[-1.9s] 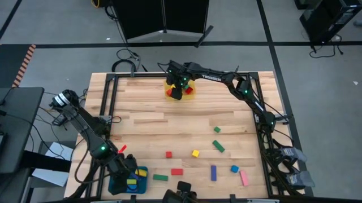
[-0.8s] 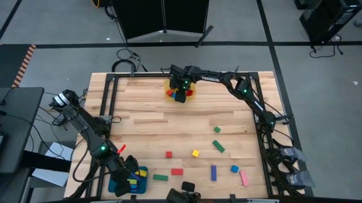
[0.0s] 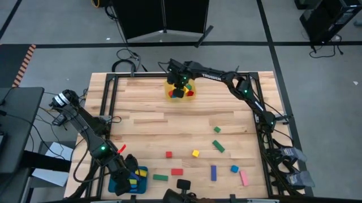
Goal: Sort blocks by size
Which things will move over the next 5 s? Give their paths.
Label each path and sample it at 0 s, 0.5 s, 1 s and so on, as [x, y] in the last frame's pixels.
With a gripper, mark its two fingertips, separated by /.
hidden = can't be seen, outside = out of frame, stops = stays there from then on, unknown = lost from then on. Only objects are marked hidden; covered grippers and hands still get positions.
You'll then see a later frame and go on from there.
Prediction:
robot's right gripper: [175, 87]/[176, 87] [178, 83]/[179, 81] [181, 91]/[184, 86] [180, 91]/[183, 86] [182, 95]/[184, 90] [183, 93]/[183, 93] [180, 89]/[180, 89] [177, 93]/[178, 88] [178, 96]/[180, 90] stops

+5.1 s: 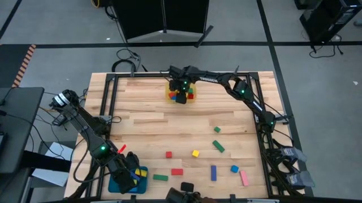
yellow arch block: [184, 91] [185, 91] [181, 87] [165, 109] [149, 131] [136, 151] [130, 169] [141, 184] stops
robot's left gripper: [128, 177]/[132, 187] [128, 177]/[132, 187] [129, 177]/[132, 187] [133, 147]/[134, 155] [123, 107]/[119, 114] [116, 96]/[112, 104] [117, 97]/[112, 104] [117, 97]/[112, 104] [122, 105]/[120, 114] [136, 133]/[135, 145] [165, 149]/[166, 160]
robot's right gripper: [179, 98]/[180, 93] [180, 97]/[181, 93] [175, 92]/[176, 88] [162, 110]/[162, 106] [131, 135]/[132, 130] [130, 151]/[132, 147] [125, 170]/[126, 165] [130, 185]/[131, 178] [127, 146]/[128, 142] [160, 111]/[160, 111] [199, 97]/[199, 96]

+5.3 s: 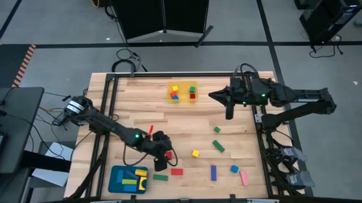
red cube: [169, 155] [169, 155] [169, 155] [173, 145] [178, 136] [177, 97] [183, 92] [186, 92] stops
robot's left gripper: [170, 148]/[171, 159] [168, 148]/[169, 159] [168, 152]/[168, 162] [171, 154]/[171, 159] [178, 135]/[179, 140] [176, 92]/[180, 94] [174, 91]/[181, 96] [167, 87]/[170, 92] [169, 96]/[171, 102] [169, 105]/[171, 111] [168, 108]/[170, 114]
robot's right gripper: [209, 95]/[209, 94] [213, 96]/[213, 95] [213, 96]/[213, 96] [213, 95]/[213, 94] [213, 95]/[213, 94] [206, 98]/[206, 97] [198, 110]/[199, 107] [208, 134]/[209, 129] [209, 146]/[214, 137] [207, 156]/[211, 148] [199, 161]/[202, 151]

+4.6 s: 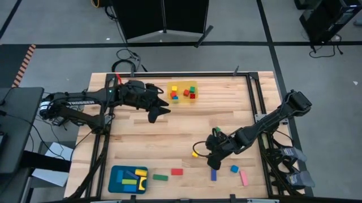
yellow cube: [195, 153] [195, 153] hidden hidden hidden [188, 129] hidden [193, 94] stops
robot's left gripper: [169, 105]/[171, 111] [167, 110]/[169, 116] [167, 115]/[168, 122] [166, 124]/[165, 132] [162, 119]/[162, 127] [160, 111]/[161, 118] [163, 111]/[166, 118] [169, 117]/[172, 124] [173, 133]/[174, 139] [173, 131]/[175, 138] [182, 139]/[185, 146]
robot's right gripper: [206, 157]/[209, 149] [197, 161]/[200, 151] [191, 159]/[195, 150] [193, 159]/[196, 153] [194, 156]/[196, 152] [185, 104]/[187, 100] [186, 78]/[191, 75] [198, 67]/[203, 62] [202, 98]/[205, 94] [197, 123]/[199, 118] [198, 130]/[199, 124]

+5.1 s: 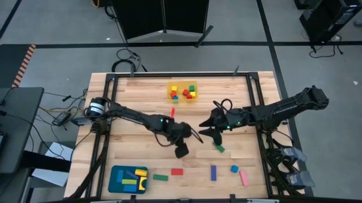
long red block: [177, 171] [177, 171] [177, 171] [177, 171] [177, 171] [177, 171] [177, 171] [177, 171] hidden hidden [174, 162]
robot's left gripper: [183, 142]/[186, 149] [176, 154]/[178, 162] [171, 158]/[174, 167] [168, 156]/[167, 165] [168, 159]/[168, 168] [180, 162]/[183, 171] [177, 167]/[180, 177] [174, 163]/[175, 174] [177, 167]/[177, 178] [178, 169]/[179, 173] [181, 153]/[182, 158]
robot's right gripper: [198, 132]/[199, 126] [202, 130]/[202, 123] [204, 131]/[204, 124] [202, 125]/[203, 120] [194, 129]/[195, 124] [199, 145]/[198, 139] [203, 152]/[201, 145] stops

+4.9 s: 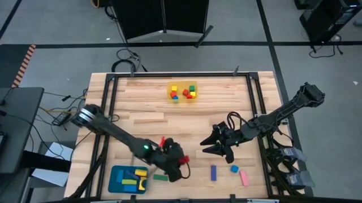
long red block: [183, 160] [136, 171] [132, 176] [129, 177] stops
long green block: [218, 146] hidden hidden hidden [218, 146] hidden hidden hidden hidden [168, 163] [148, 173]
robot's left gripper: [183, 157]/[185, 162] [134, 169]/[135, 175] [122, 174]/[125, 182] [144, 175]/[147, 189] [163, 148]/[167, 159] [168, 134]/[174, 143] [165, 135]/[170, 145] [160, 139]/[164, 149] [158, 143]/[161, 153] [139, 134]/[137, 148] [132, 141]/[129, 155]
robot's right gripper: [203, 151]/[200, 144] [204, 152]/[202, 145] [203, 151]/[201, 144] [204, 152]/[203, 146] [223, 145]/[226, 139] [219, 152]/[224, 144] [215, 153]/[221, 144] [216, 151]/[218, 148] [200, 160]/[201, 156] [157, 169]/[158, 165] [131, 181]/[133, 177]

